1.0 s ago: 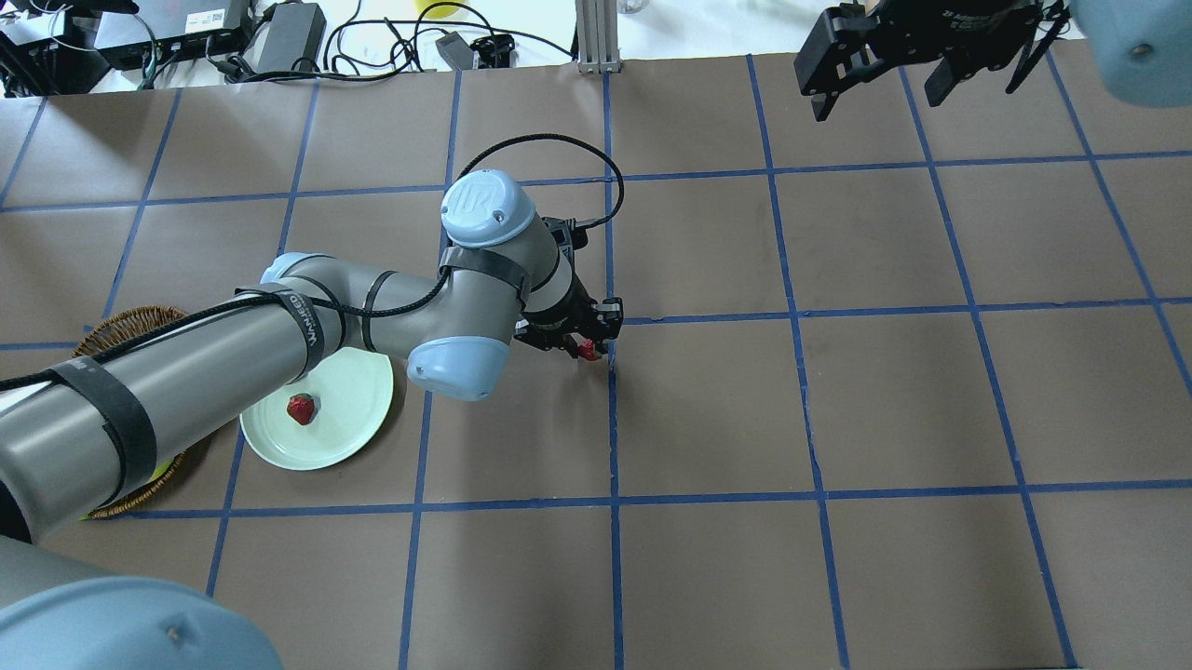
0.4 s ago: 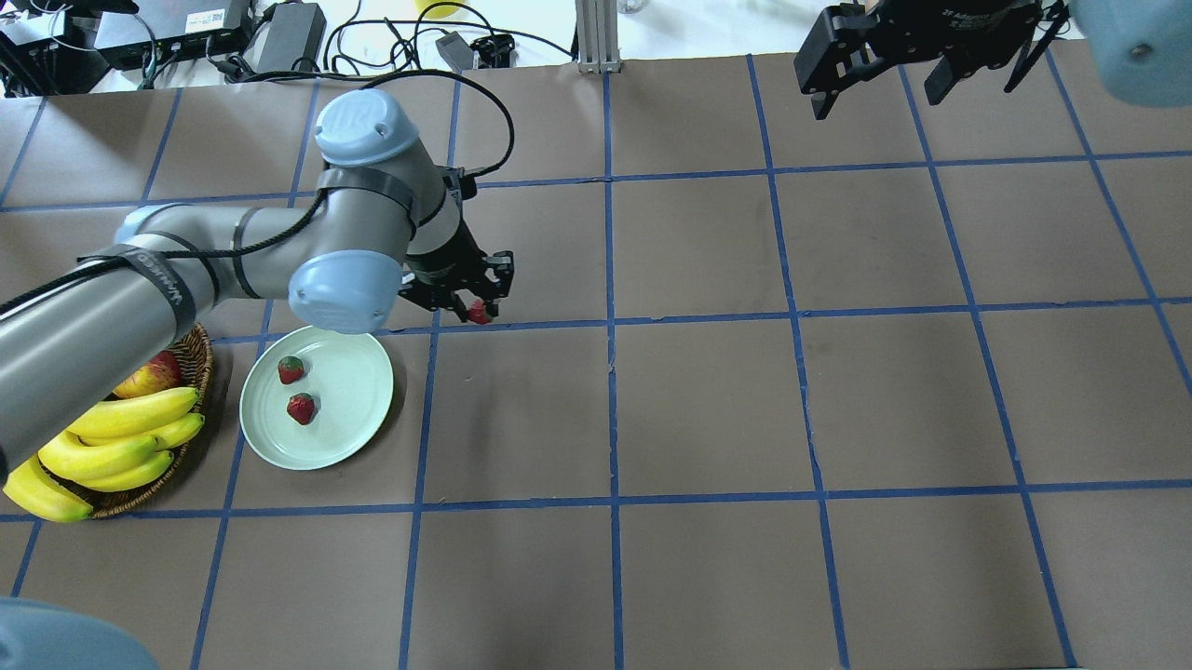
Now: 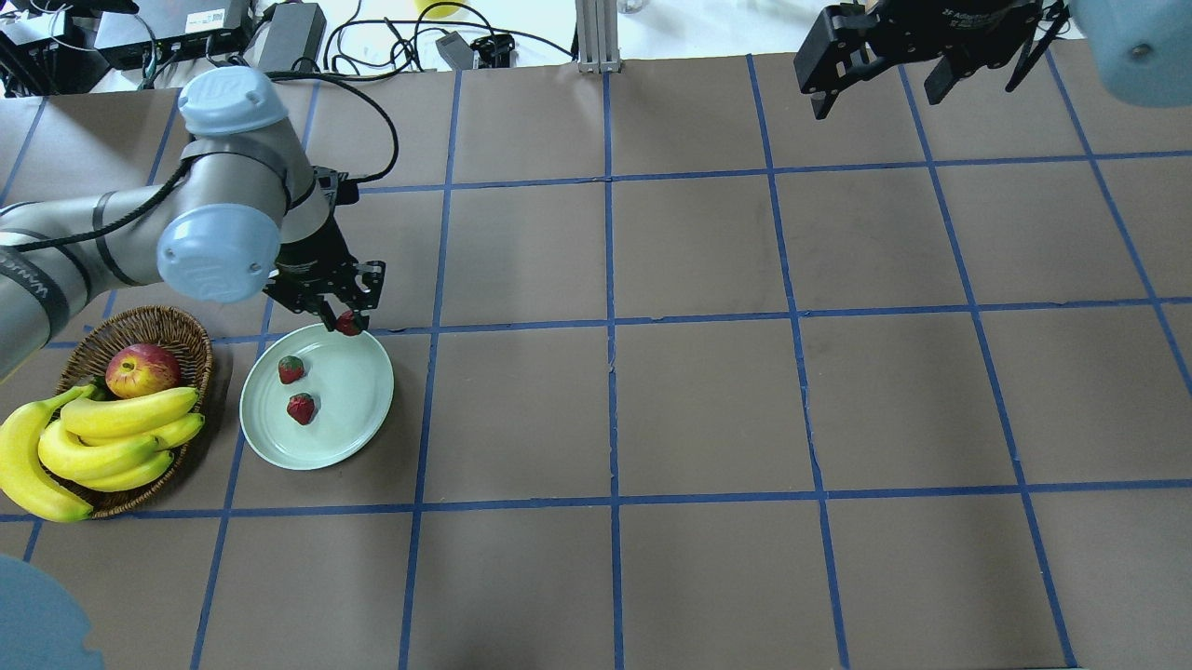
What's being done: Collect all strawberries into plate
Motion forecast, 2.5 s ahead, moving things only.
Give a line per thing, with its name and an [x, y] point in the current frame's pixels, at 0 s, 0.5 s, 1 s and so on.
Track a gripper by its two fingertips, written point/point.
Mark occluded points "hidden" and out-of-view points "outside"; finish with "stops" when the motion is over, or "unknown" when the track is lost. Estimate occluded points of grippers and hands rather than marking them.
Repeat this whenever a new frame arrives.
red strawberry: [348, 324] [321, 353] [320, 347] stops
robot's left gripper: [338, 326]/[366, 324] [304, 360]/[334, 358] [270, 334]/[339, 329] [203, 264]/[289, 259] [230, 223]/[330, 228] [291, 234]/[392, 235]

